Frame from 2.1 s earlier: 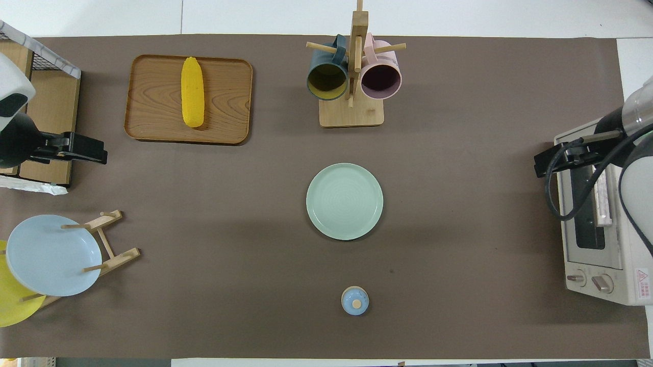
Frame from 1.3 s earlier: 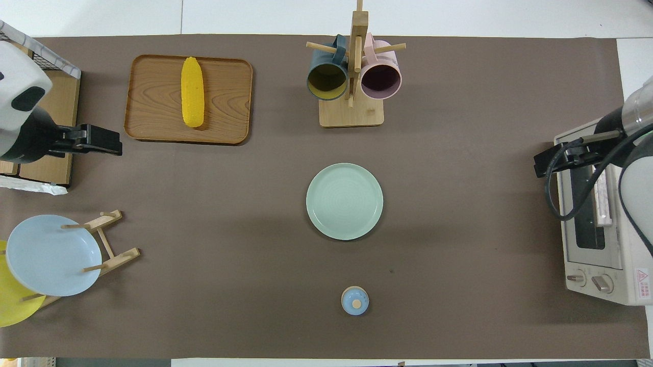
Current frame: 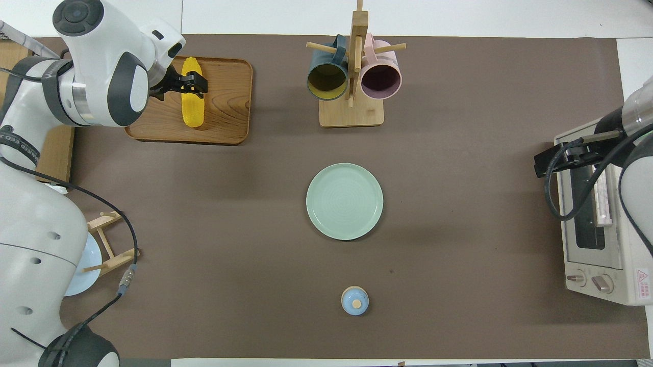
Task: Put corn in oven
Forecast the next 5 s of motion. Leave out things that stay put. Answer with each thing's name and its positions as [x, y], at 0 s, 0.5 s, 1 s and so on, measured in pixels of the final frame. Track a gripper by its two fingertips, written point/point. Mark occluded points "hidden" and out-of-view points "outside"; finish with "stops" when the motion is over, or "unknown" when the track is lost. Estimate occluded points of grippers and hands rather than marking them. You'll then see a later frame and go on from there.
yellow corn cob: [193, 92] [193, 92] [193, 92] [195, 91] [215, 99] [266, 139] [329, 200] [339, 201] stops
robot's left gripper: [198, 92]/[162, 94] [200, 88]/[165, 91] [206, 97]/[173, 99] [202, 98]/[183, 99] [216, 94]/[197, 97] [289, 156]/[267, 160] [343, 204]/[322, 207] [352, 205]/[333, 208] [354, 197]/[325, 201] [325, 178]/[285, 184] [227, 157]/[183, 160]
robot's right gripper: [595, 161]/[541, 170] [595, 161]/[541, 170] [595, 161]/[541, 170] [595, 161]/[541, 170] [595, 161]/[541, 170] [595, 161]/[541, 170] [594, 161]/[540, 170] [594, 161]/[540, 170] [591, 160]/[537, 170] [553, 151]/[503, 153] [434, 150]/[389, 149]

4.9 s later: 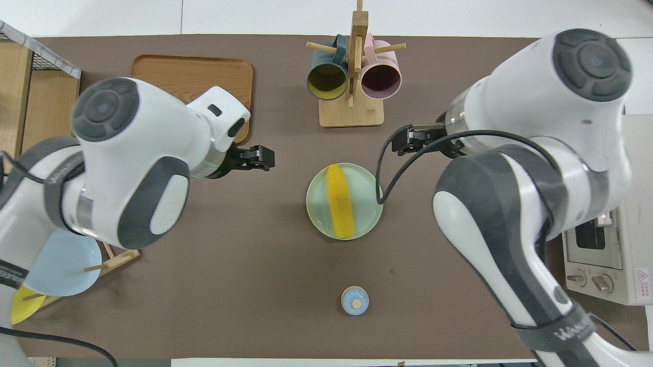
oven door with glass window: [589, 194] [589, 194] [589, 194] [589, 194] [580, 194] [563, 195] [538, 198] [531, 200] stops
robot's left gripper: [264, 163]/[221, 168] [158, 153]/[113, 154] [116, 167]/[64, 168] [102, 172]/[47, 172] [101, 170]/[46, 170] [108, 160]/[55, 162] stops
robot's right gripper: [450, 151]/[403, 150] [467, 148]/[421, 152] [580, 179]/[552, 181] [595, 189]/[594, 189] [607, 189]/[607, 190] [553, 191]/[552, 191] [504, 193]/[504, 193] [489, 197]/[489, 197] [461, 174]/[451, 174] [413, 166]/[399, 167] [387, 168]/[369, 170]

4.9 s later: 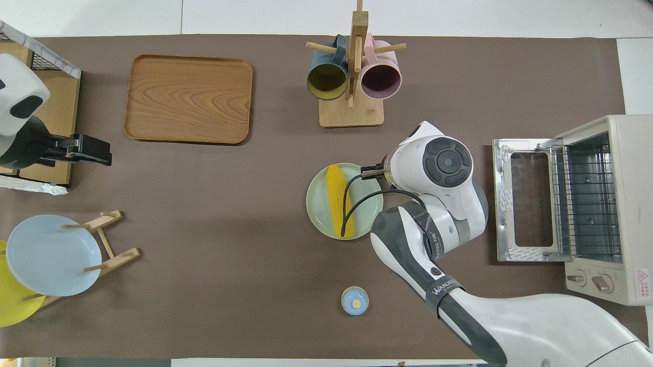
yellow corn cob: [340, 201] hidden [340, 201] [342, 199] [450, 161] hidden hidden hidden hidden [589, 206] [589, 206]
light green plate: [345, 201] [345, 201] [345, 201] [347, 198] [444, 164] [567, 180] hidden hidden hidden [590, 199] [590, 199]
robot's right gripper: [392, 169]/[374, 171] [331, 184]/[312, 185] [314, 200]/[297, 201] [314, 200]/[312, 200] [395, 165]/[394, 165] [500, 184]/[499, 184] [553, 190]/[551, 190] [558, 196]/[554, 196] [561, 187]/[537, 189] [491, 181]/[490, 181] [477, 193]/[477, 193]

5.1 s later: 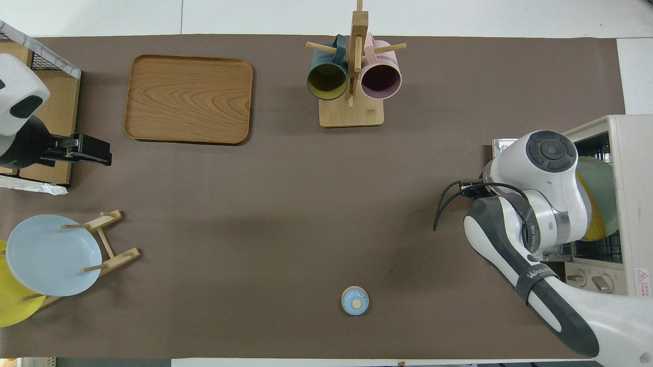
light green plate: [590, 199] [590, 199] [594, 199] hidden hidden [613, 199] stops
oven door with glass window: [531, 200] [531, 200] [544, 198] [578, 194] [589, 194] stops
robot's right gripper: [479, 194]/[478, 194] [491, 193]/[491, 193] [510, 189]/[510, 189] [582, 184]/[581, 184] [600, 183]/[599, 184] [612, 174]/[585, 181] [646, 157]/[594, 170] [652, 153]/[597, 166] [648, 158]/[594, 168] [652, 165]/[596, 173] [647, 165]/[590, 172]

